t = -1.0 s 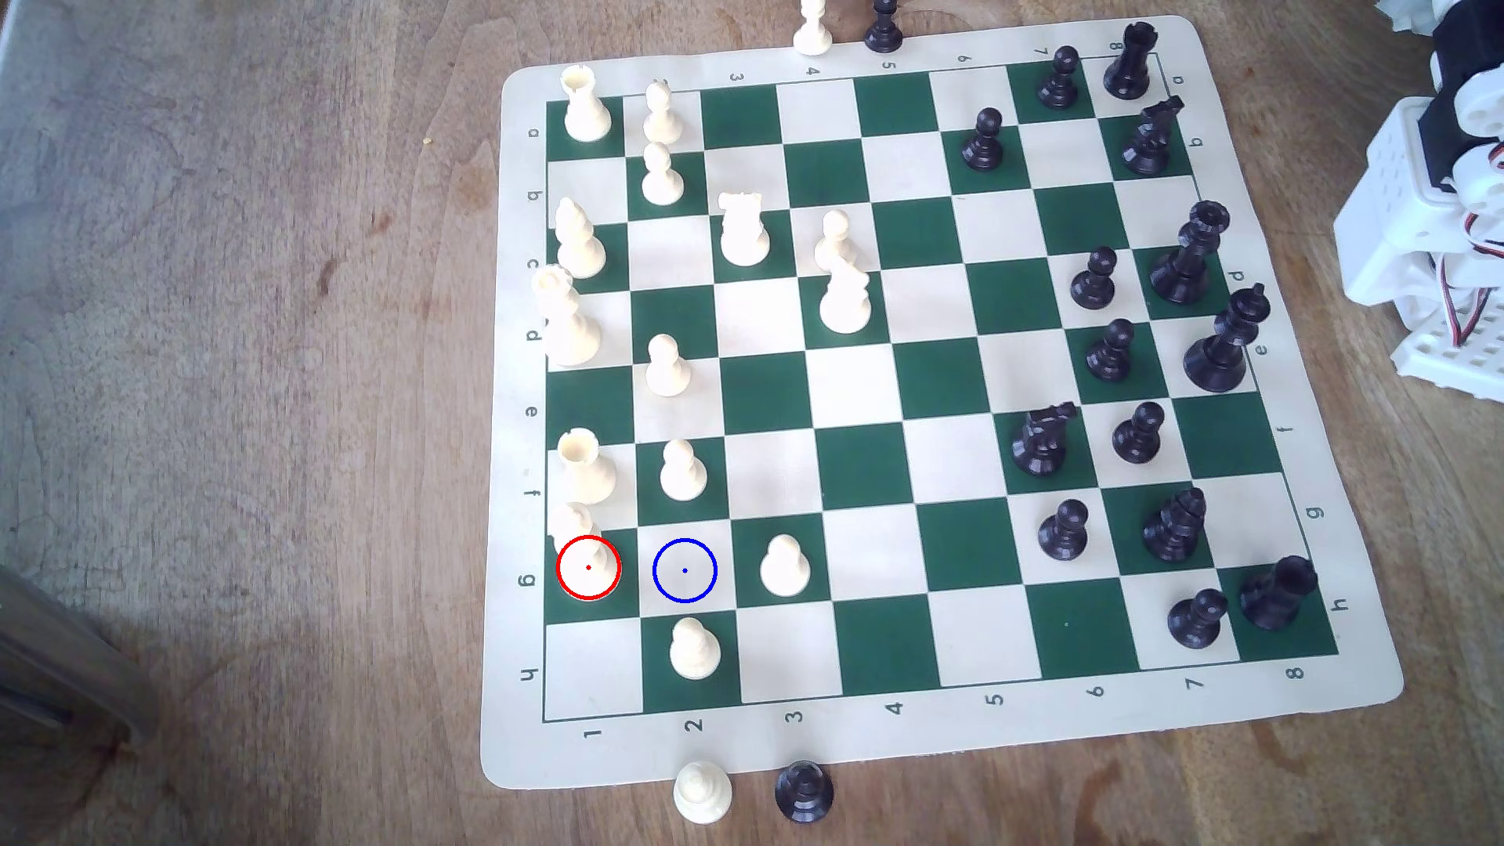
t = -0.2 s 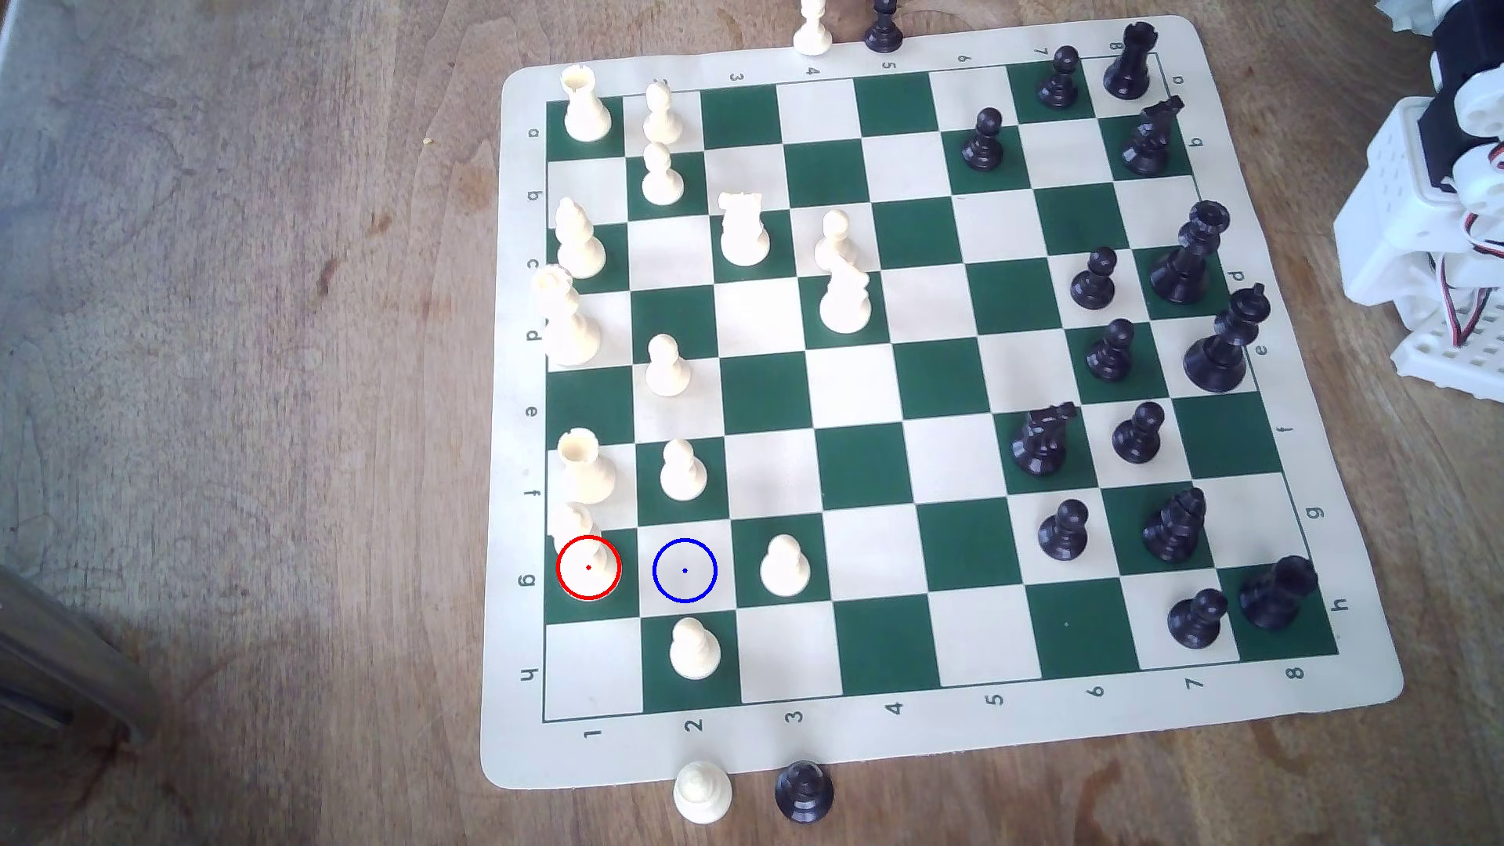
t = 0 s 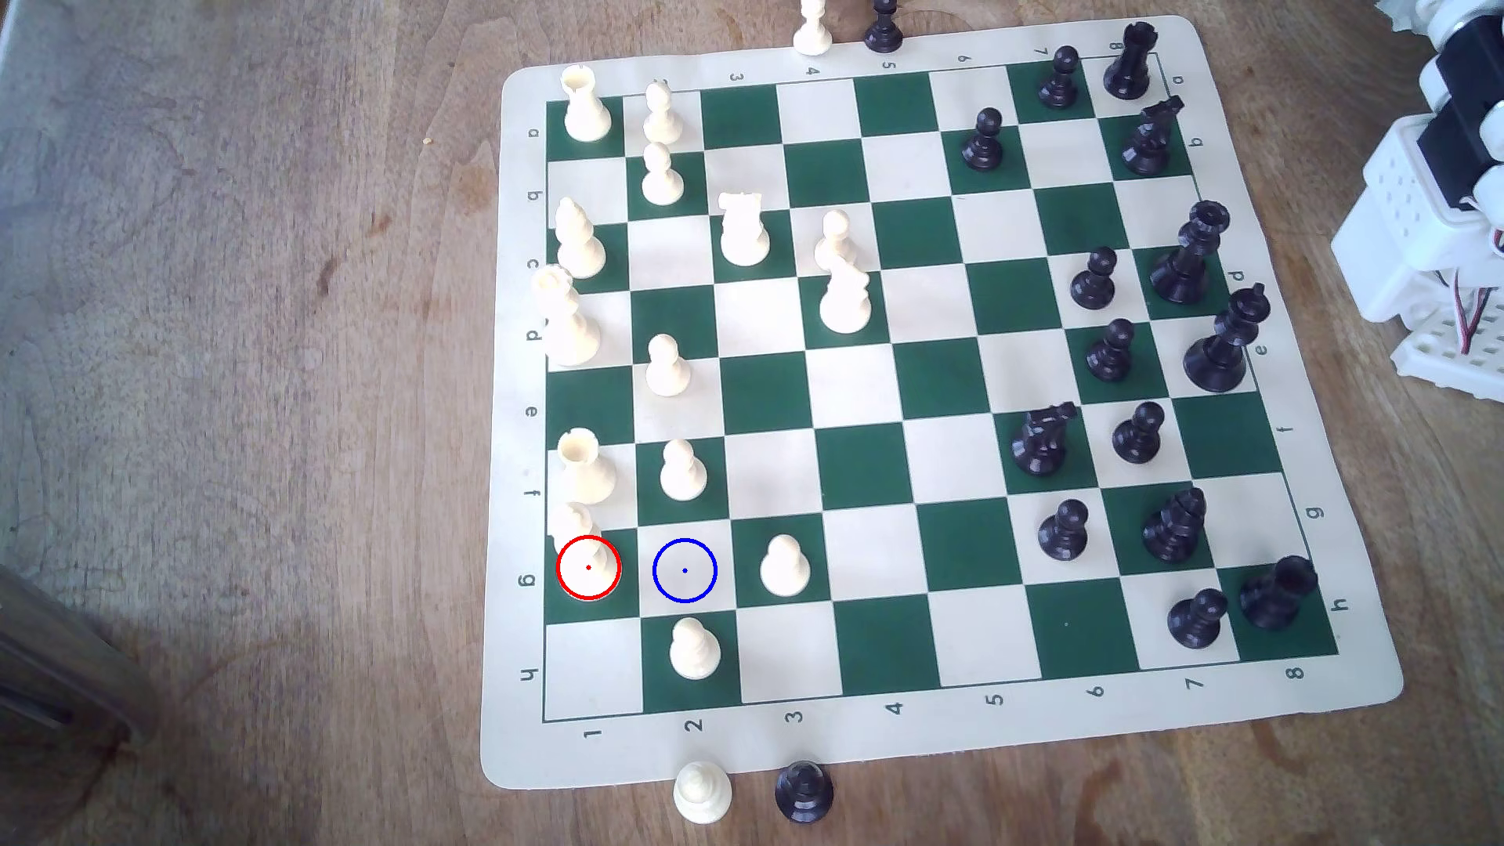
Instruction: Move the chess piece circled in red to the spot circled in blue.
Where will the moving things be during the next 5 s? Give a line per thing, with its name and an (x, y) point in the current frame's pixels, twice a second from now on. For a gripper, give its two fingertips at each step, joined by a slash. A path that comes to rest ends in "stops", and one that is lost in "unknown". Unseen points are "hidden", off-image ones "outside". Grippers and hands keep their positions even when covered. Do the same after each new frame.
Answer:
white chess king: (583, 552) (583, 552) (583, 552) (583, 552) (583, 552) (583, 552) (590, 548) (629, 537) (667, 526) stops
gripper: outside (1021, 162)/(1029, 179) (729, 331)/(744, 378) (600, 446)/(609, 488) (581, 511)/(592, 558) (552, 530)/(562, 577) (554, 527)/(558, 543) (580, 500)/(583, 516) (631, 496)/(635, 512) (625, 504)/(629, 520) (629, 512)/(633, 528)

